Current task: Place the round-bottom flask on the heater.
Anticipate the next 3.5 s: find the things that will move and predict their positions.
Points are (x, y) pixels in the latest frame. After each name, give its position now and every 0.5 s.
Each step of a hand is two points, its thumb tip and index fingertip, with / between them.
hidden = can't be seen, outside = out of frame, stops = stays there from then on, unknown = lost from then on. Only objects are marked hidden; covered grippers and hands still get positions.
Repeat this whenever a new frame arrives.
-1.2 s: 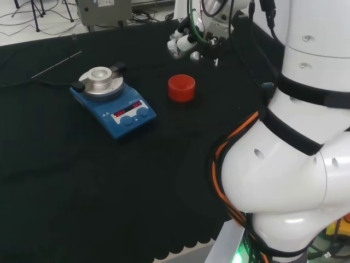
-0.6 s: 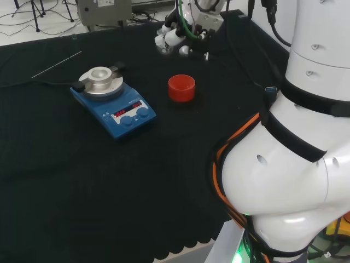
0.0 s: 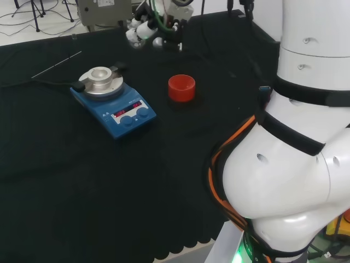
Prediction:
clear glass round-bottom flask: (135, 39) (108, 48) (99, 57) (95, 62) (95, 65) (97, 68) stops
five-fingered robot hand: (137, 34)/(131, 26) (109, 43)/(103, 36) (100, 51)/(94, 45) (97, 56)/(90, 50) (98, 58)/(91, 52) (102, 60)/(94, 54) (105, 62)/(97, 56) (107, 65)/(98, 58)

